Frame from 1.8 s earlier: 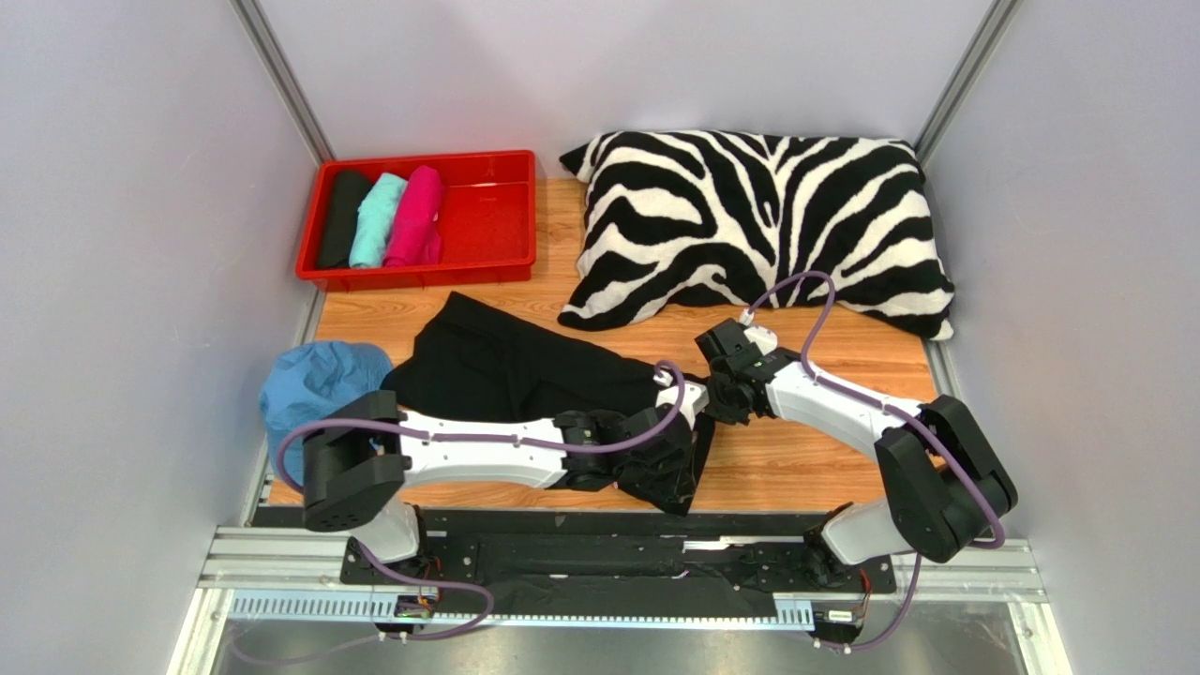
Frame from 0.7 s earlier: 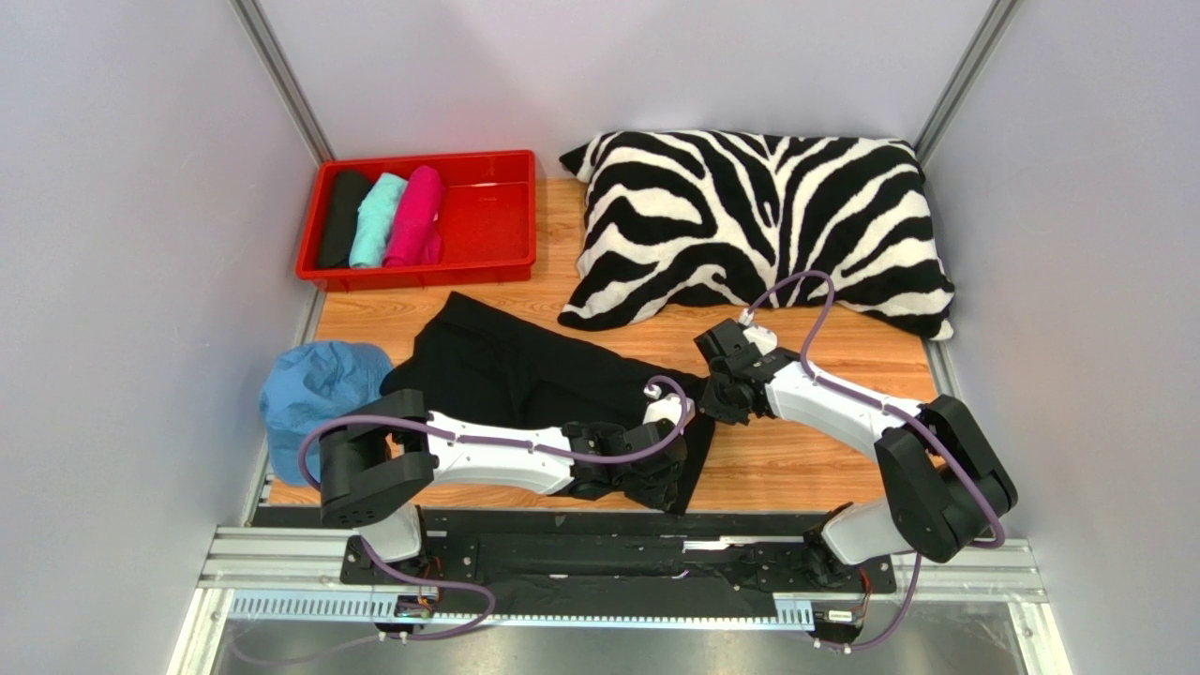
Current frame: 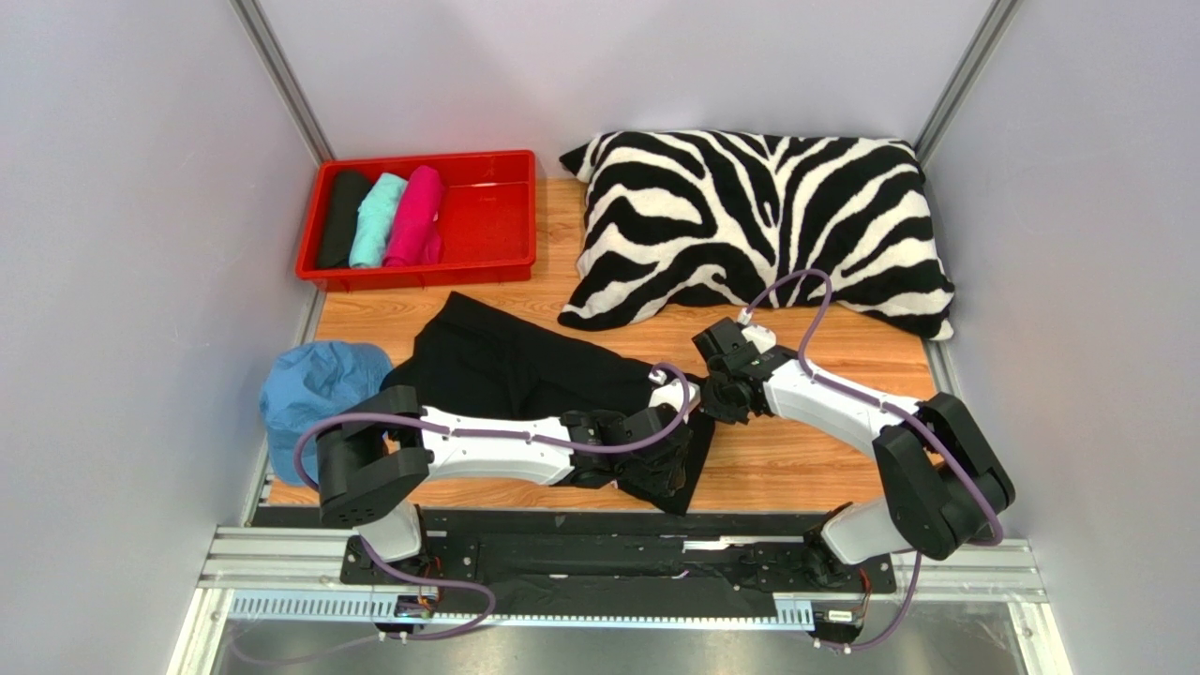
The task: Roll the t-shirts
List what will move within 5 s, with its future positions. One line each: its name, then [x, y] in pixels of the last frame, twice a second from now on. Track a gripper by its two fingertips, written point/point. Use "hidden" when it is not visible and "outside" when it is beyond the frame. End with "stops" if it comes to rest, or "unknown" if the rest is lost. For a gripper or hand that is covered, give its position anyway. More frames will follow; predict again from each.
robot's left gripper: [673, 476]/[682, 481] [675, 486]/[675, 486] [677, 489]/[677, 489] [678, 489]/[678, 489] [678, 489]/[678, 489] [683, 470]/[689, 472] [680, 451]/[698, 459] [682, 459]/[706, 469] [682, 465]/[706, 476] [689, 470]/[689, 470] [687, 470]/[687, 471]
robot's right gripper: [710, 413]/[711, 413] [707, 412]/[718, 416] [704, 399]/[734, 411] [704, 423]/[727, 431] [693, 429]/[716, 437] stops

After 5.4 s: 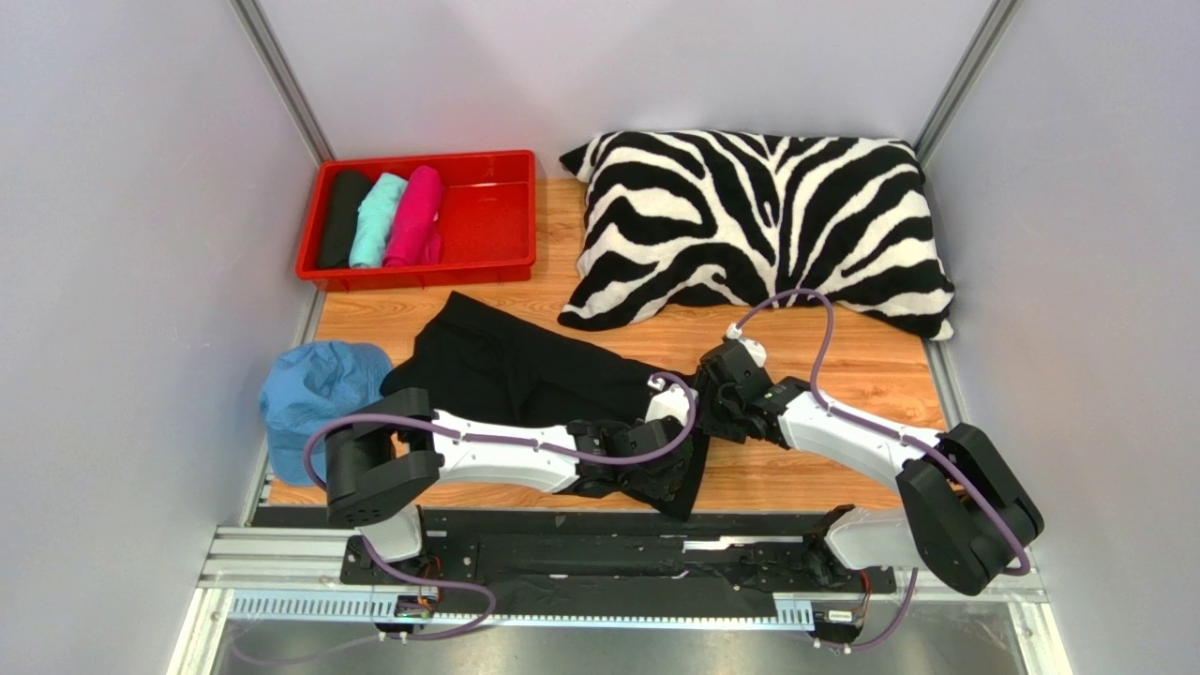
robot's left gripper: [668, 475]/[679, 481] [659, 488]/[670, 493] [660, 492]/[660, 492] [660, 492]/[660, 492] [660, 492]/[660, 492] [669, 474]/[684, 484] [686, 486]/[716, 511] [686, 487]/[716, 512] [687, 494]/[705, 508] [686, 500]/[688, 501] [681, 500]/[682, 501]
robot's right gripper: [683, 422]/[709, 430] [685, 423]/[711, 430] [685, 414]/[713, 422] [691, 428]/[717, 435] [684, 423]/[699, 427] [702, 422]/[712, 425] [712, 430]/[722, 433] [710, 429]/[720, 432] [710, 429]/[720, 433] [695, 420]/[729, 431] [696, 399]/[732, 413]

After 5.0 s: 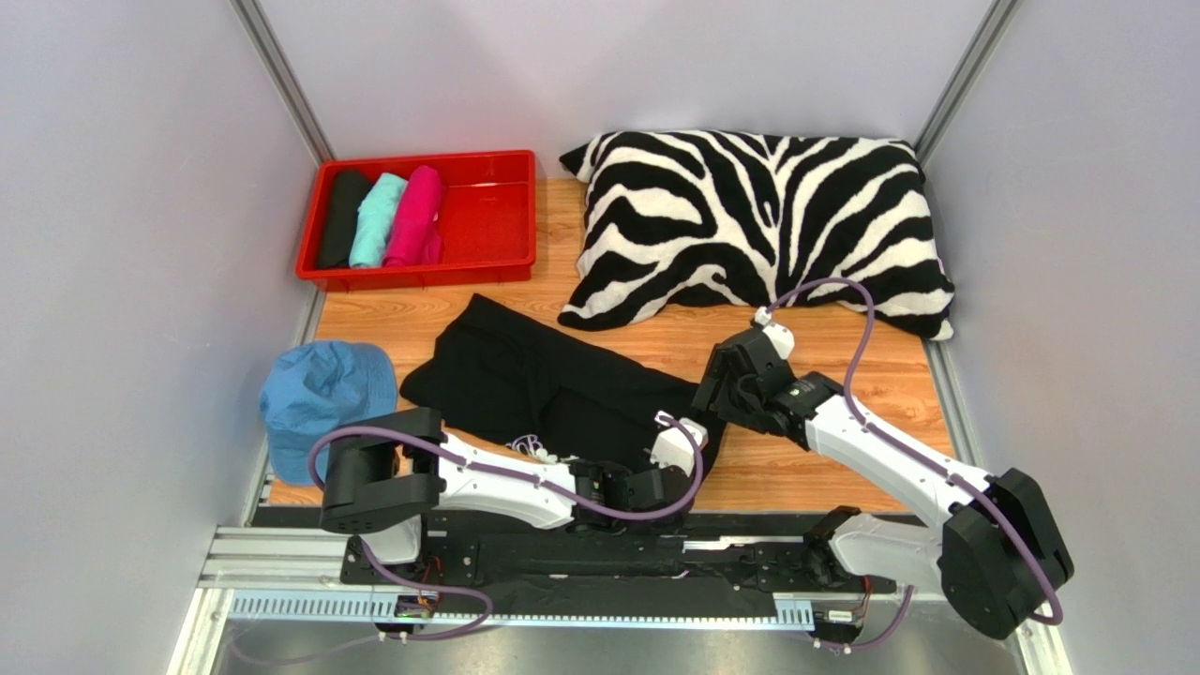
robot's left gripper: [681, 500]/[682, 501] [680, 501]/[681, 502] [678, 502]/[679, 503] [676, 499]/[677, 500] [677, 503]/[678, 503] [676, 505]/[677, 505] [669, 504]/[680, 510] [659, 476]/[681, 490] [689, 451]/[711, 466] [695, 460]/[695, 460] [690, 460]/[690, 460]
robot's right gripper: [696, 399]/[732, 413] [700, 397]/[734, 411] [712, 401]/[732, 408] [727, 399]/[730, 400] [731, 403]/[734, 404] [728, 401]/[731, 401] [726, 398]/[729, 399] [727, 396]/[729, 396] [727, 396]/[729, 396] [714, 397]/[738, 399] [700, 383]/[748, 393]

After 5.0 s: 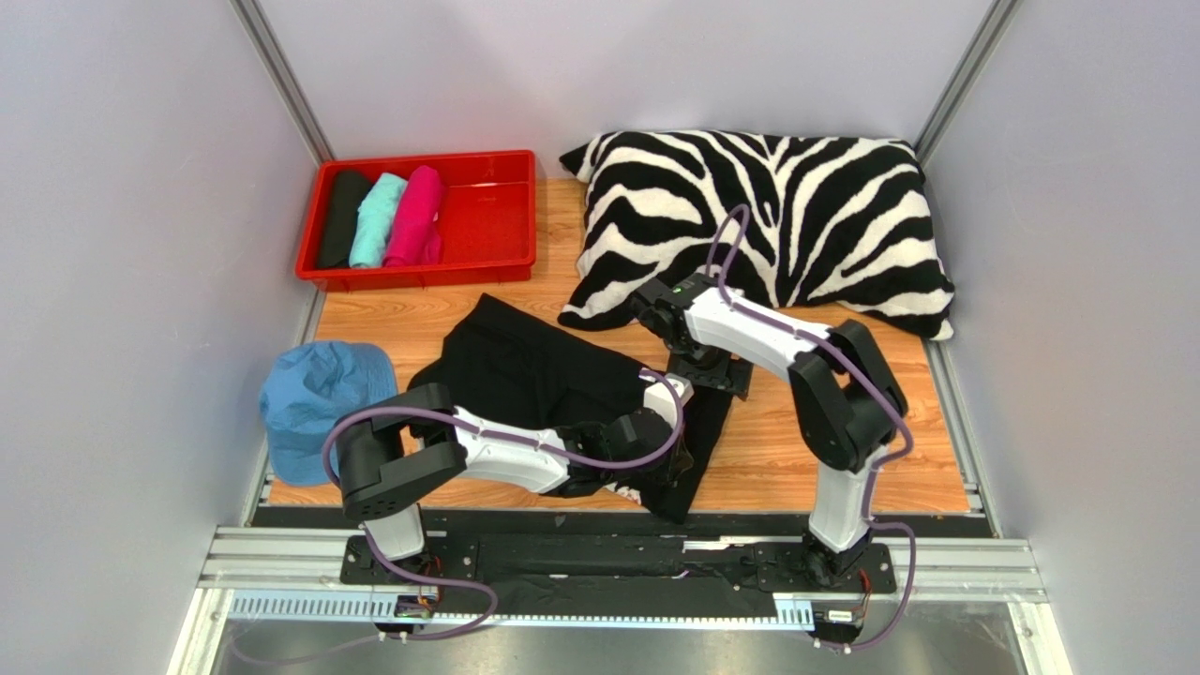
robot's left gripper: [690, 461]/[690, 461] [685, 459]/[685, 459] [680, 460]/[680, 460] [680, 460]/[680, 460] [674, 457]/[676, 458] [673, 470]/[681, 475] [674, 488]/[674, 488] [660, 492]/[660, 492] stops
robot's right gripper: [700, 386]/[746, 395] [707, 375]/[756, 394] [716, 407]/[727, 412] [703, 408]/[711, 412] [694, 398]/[701, 402] [689, 396]/[697, 399] [686, 392]/[693, 396] [681, 384]/[696, 391] [687, 378]/[714, 389] [691, 411]/[717, 421] [685, 414]/[709, 423]

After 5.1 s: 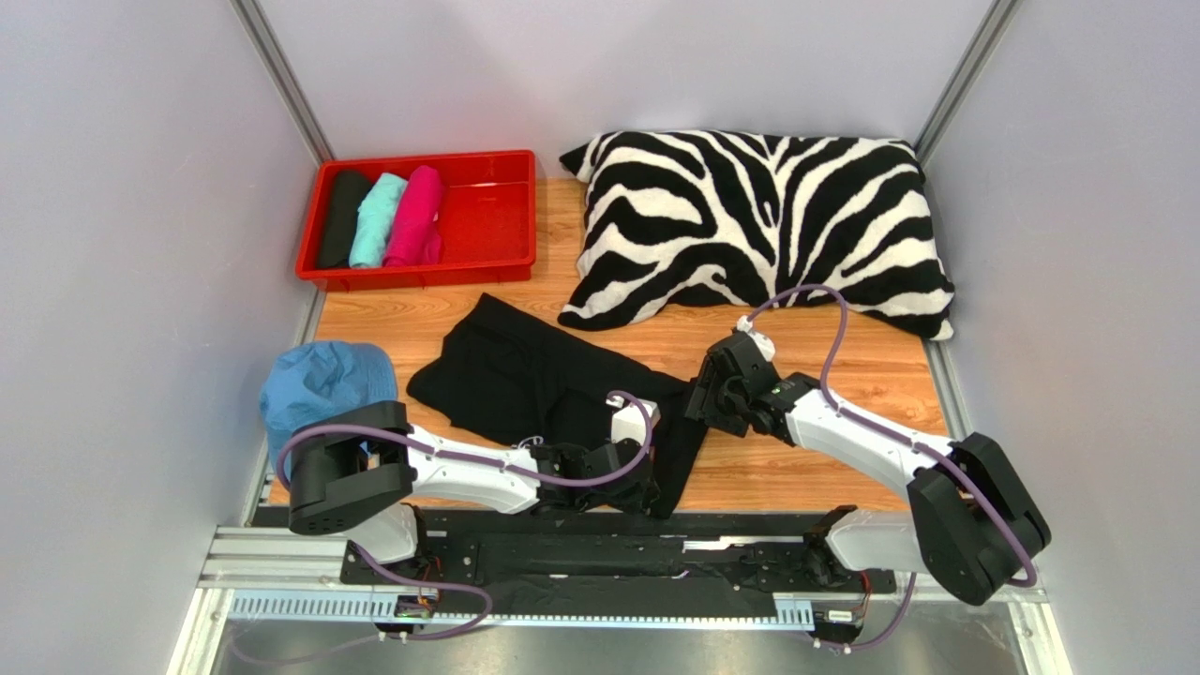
robot's left gripper: [657, 492]/[657, 492] [654, 488]/[654, 488] [665, 441]/[680, 447] [670, 444]/[673, 445] [670, 446]/[670, 446] [670, 447]/[670, 447] [672, 447]/[672, 447] [671, 437]/[683, 443] [672, 442]/[698, 455] [669, 456]/[696, 474] [661, 467]/[687, 486]

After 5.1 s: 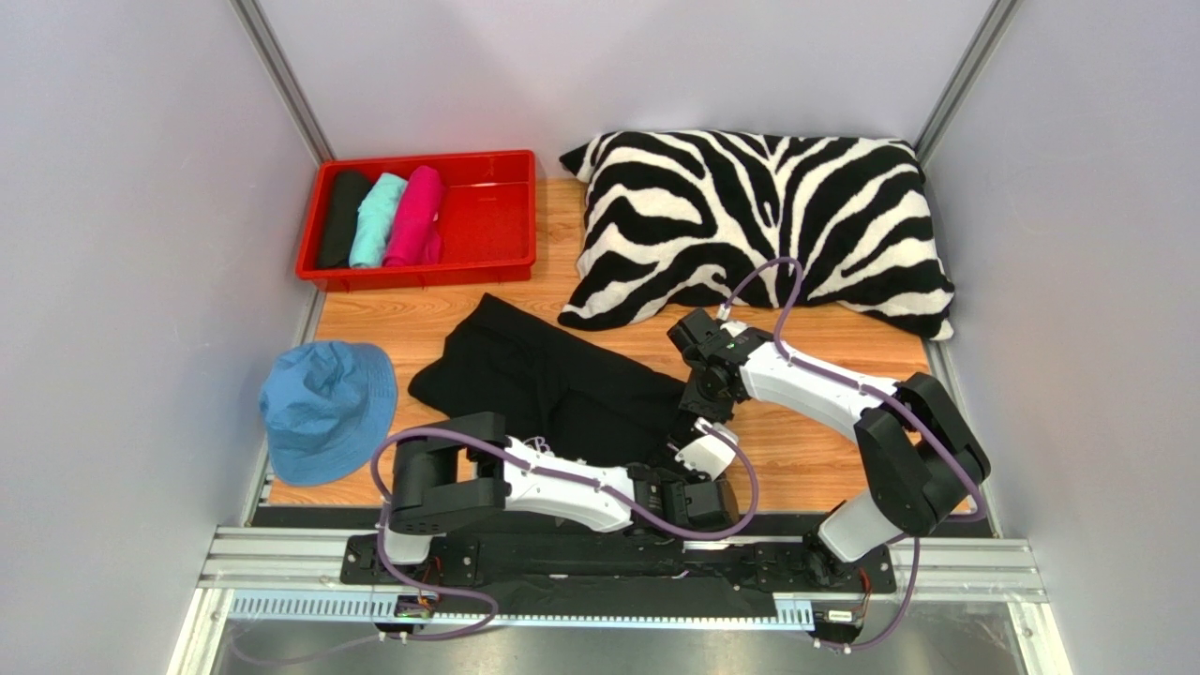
robot's left gripper: [661, 468]/[685, 486] [660, 479]/[660, 479] [651, 476]/[651, 476] [645, 478]/[645, 478] [652, 480]/[652, 480] [667, 491]/[675, 493] [666, 462]/[686, 470] [666, 460]/[687, 469] [669, 465]/[690, 475] [681, 470]/[681, 470] [672, 470]/[672, 470]
robot's right gripper: [691, 413]/[703, 417] [675, 400]/[717, 416] [678, 401]/[718, 419] [663, 409]/[699, 425] [681, 407]/[684, 409] [711, 425]/[715, 426] [712, 421]/[717, 422] [713, 422]/[717, 423] [714, 421]/[718, 422] [702, 417]/[730, 425] [697, 393]/[742, 411]

